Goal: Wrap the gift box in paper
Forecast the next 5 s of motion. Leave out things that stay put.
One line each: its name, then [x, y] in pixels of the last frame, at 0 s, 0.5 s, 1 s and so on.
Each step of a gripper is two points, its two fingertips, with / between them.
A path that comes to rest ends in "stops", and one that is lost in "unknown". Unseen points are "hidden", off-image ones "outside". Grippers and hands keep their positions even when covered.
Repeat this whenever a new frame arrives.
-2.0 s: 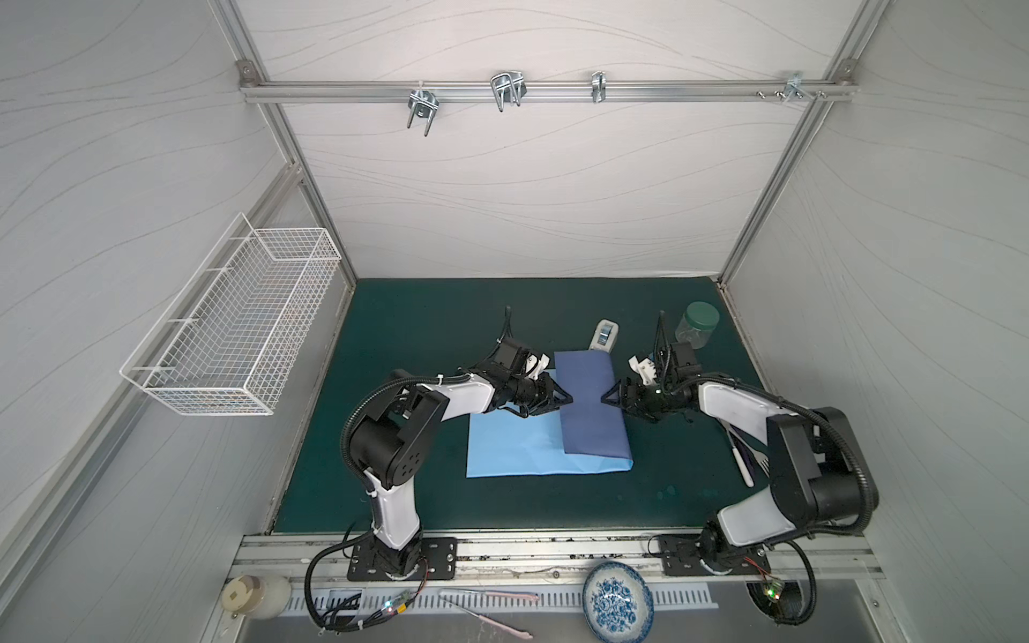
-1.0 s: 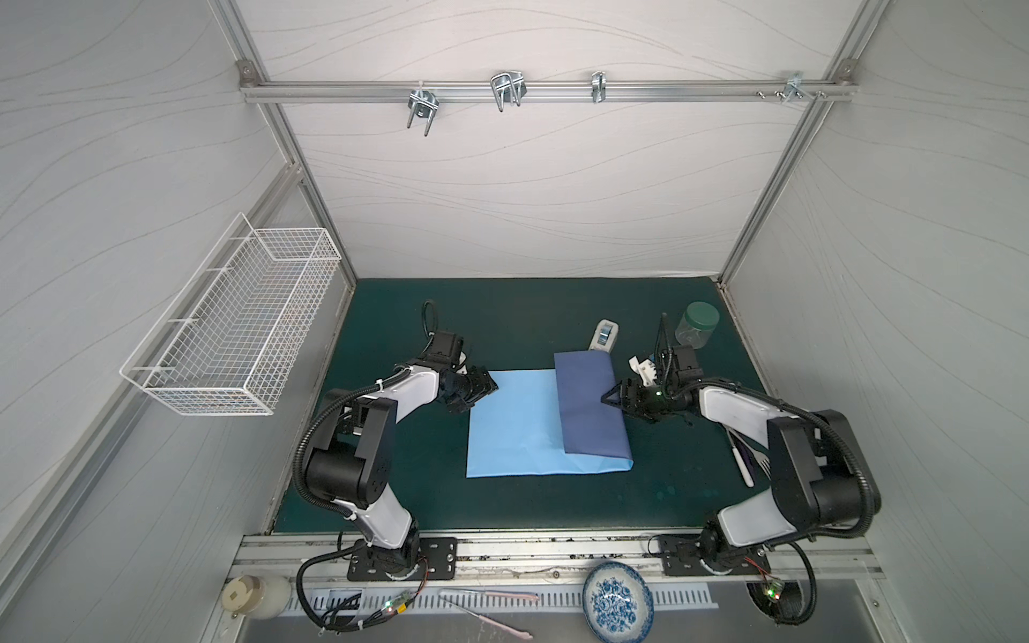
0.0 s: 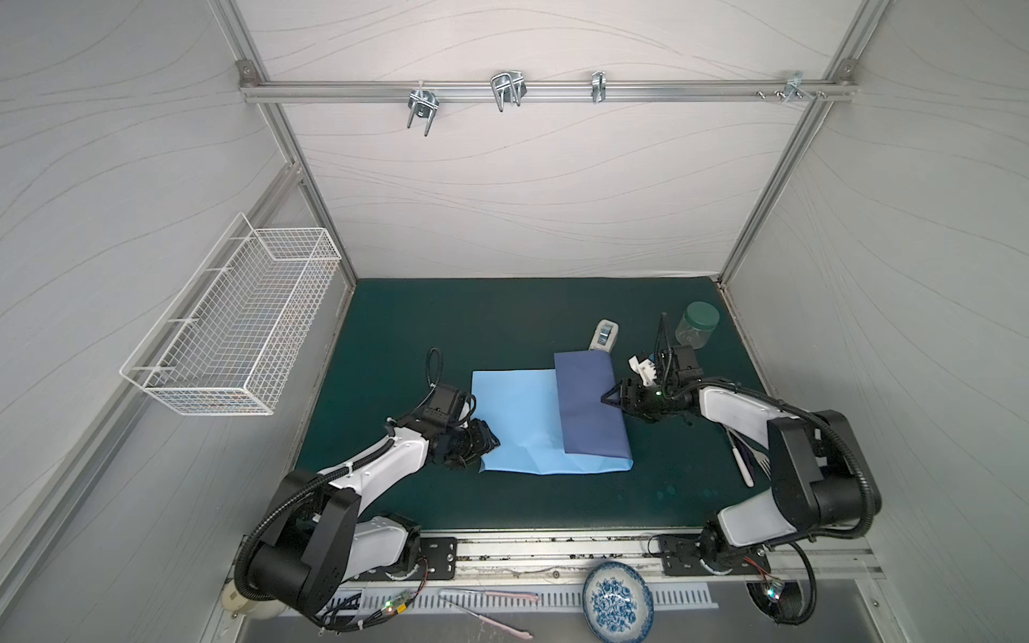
blue wrapping paper: [551, 418] [555, 416] [554, 415] [552, 416] [551, 416] [553, 415] [565, 413] [581, 412] [577, 413] stops
robot's left gripper: [481, 455]/[499, 445] [492, 441]/[510, 430] [488, 420]/[504, 410] [484, 429]/[493, 423] [485, 418]/[490, 414] [487, 402]/[487, 402] [522, 382]/[522, 382] [563, 389]/[563, 389] [567, 386]/[567, 386] [530, 406]/[533, 405] [526, 410]/[526, 410]

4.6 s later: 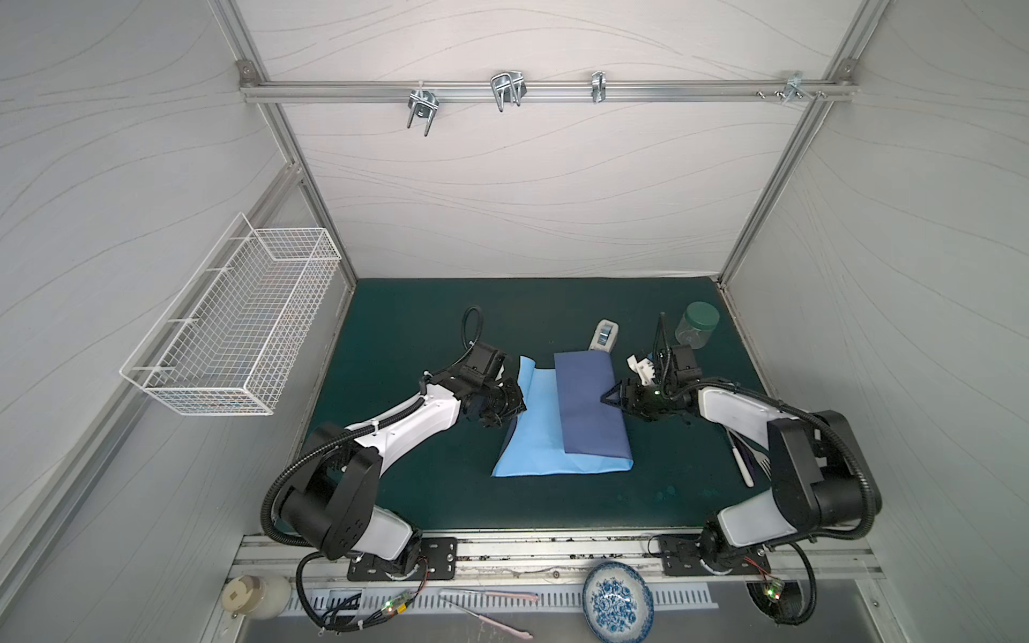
blue wrapping paper: [568, 416] [574, 414] [580, 412] [585, 410] [587, 411] [588, 411] [591, 411] stops
robot's left gripper: [525, 409]/[527, 408] [531, 403]/[532, 403] [559, 384]/[560, 384] [581, 376]/[582, 376] [586, 391]/[586, 391] [592, 393]/[592, 393] [599, 391]/[599, 390] [606, 388]/[607, 387] stops

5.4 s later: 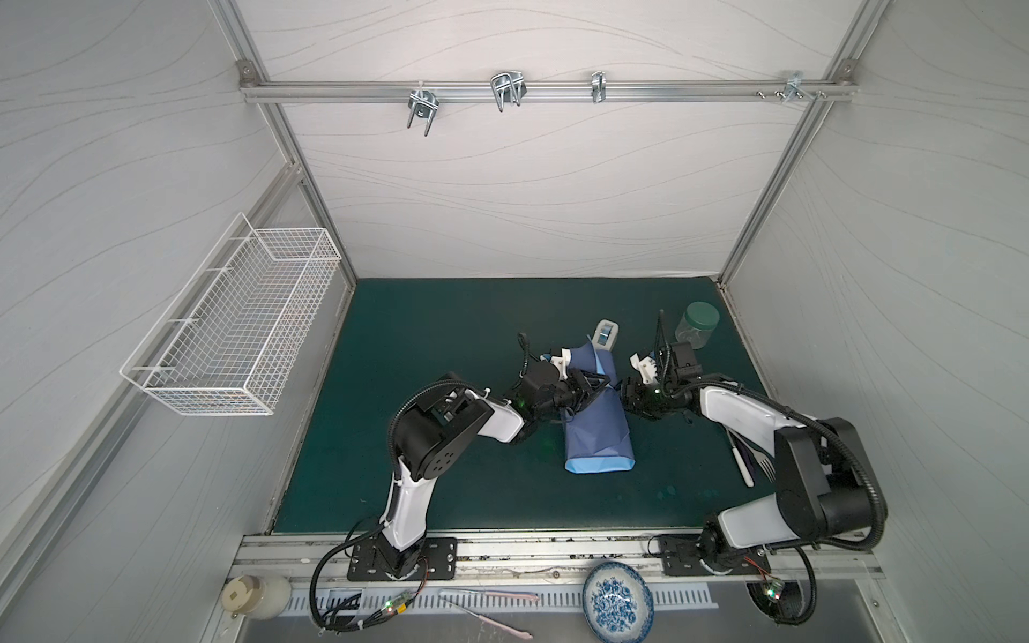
blue wrapping paper: [597, 408] [598, 408] [598, 409] [598, 410] [597, 409] [593, 410] [585, 412] [565, 415] stops
robot's left gripper: [607, 387]/[610, 383] [606, 391]/[611, 383] [606, 393]/[612, 384] [606, 393]/[614, 384] [560, 392]/[580, 379] [558, 403]/[580, 394] [558, 402]/[575, 395] [526, 412]/[546, 402] [520, 425]/[546, 411] stops
robot's right gripper: [604, 398]/[620, 406] [624, 373]/[647, 384] [616, 390]/[638, 402] [610, 396]/[627, 406] [610, 396]/[625, 405] [610, 396]/[624, 404] [599, 400]/[613, 407] [570, 407]/[583, 412] [562, 406]/[575, 412] [573, 398]/[589, 405] [607, 346]/[624, 355]

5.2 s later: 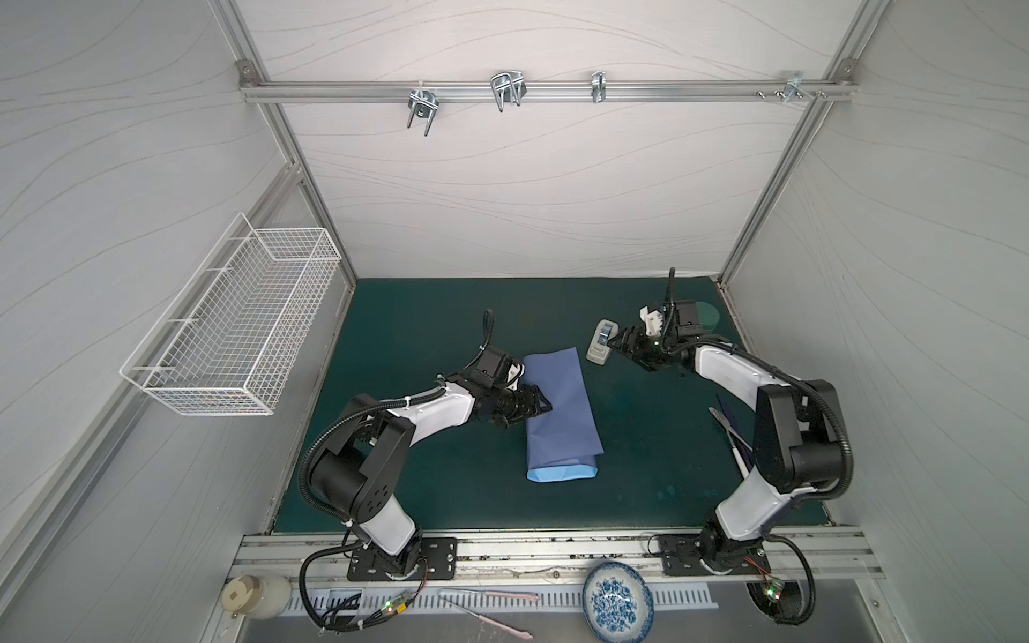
robot's right gripper: [607, 343]/[622, 353] [605, 335]/[618, 343] [601, 337]/[610, 344] [598, 340]/[607, 347] [596, 337]/[602, 343] stops

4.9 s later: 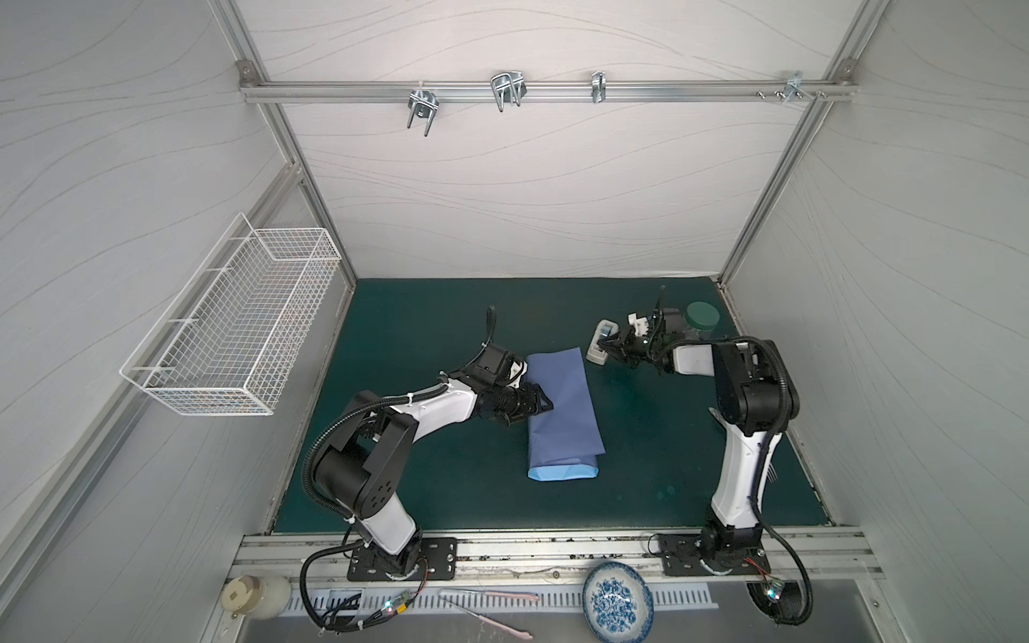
robot's right gripper: [597, 341]/[599, 344] [598, 342]/[598, 343] [598, 342]/[598, 342] [598, 342]/[598, 342] [597, 337]/[597, 337] [592, 346]/[592, 346] [590, 357]/[590, 357] [590, 362]/[590, 362] [592, 362]/[592, 362] [598, 369]/[598, 369] [619, 347]/[619, 347]

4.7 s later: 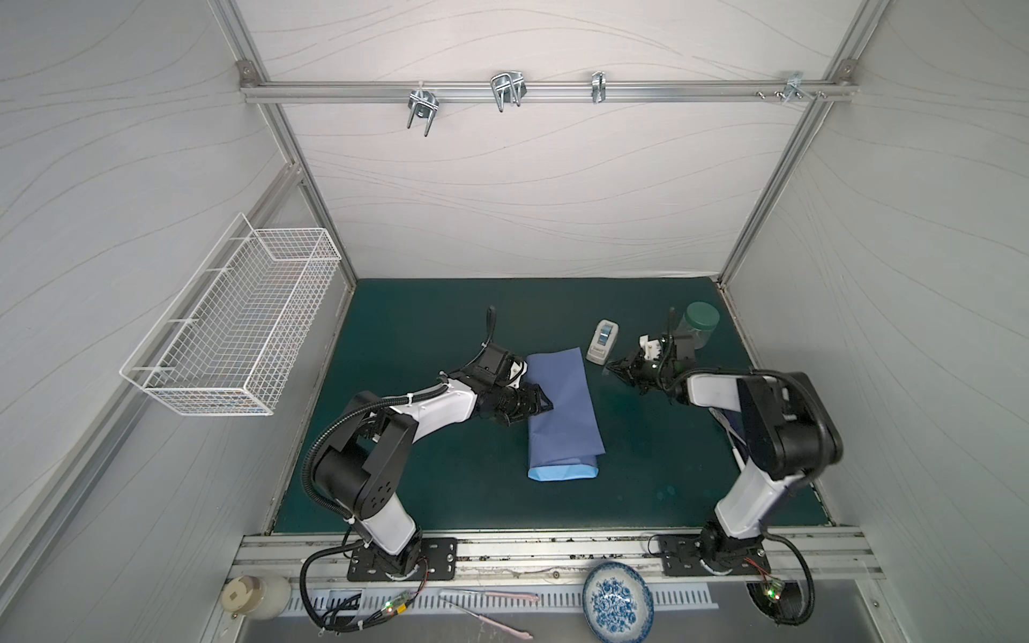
piece of clear tape: [605, 368] [608, 363] [600, 369] [583, 385] [578, 394] [580, 395] [582, 395] [584, 396] [585, 398] stops
robot's right gripper: [607, 365]/[607, 365] [615, 351]/[615, 351] [601, 363]/[601, 363] [583, 384]/[583, 384] [578, 389]/[578, 389] [585, 390]/[585, 390] [586, 388]/[586, 388] [588, 394]/[588, 394] [589, 395]/[589, 395] [587, 393]/[592, 397] [608, 385]/[621, 396]

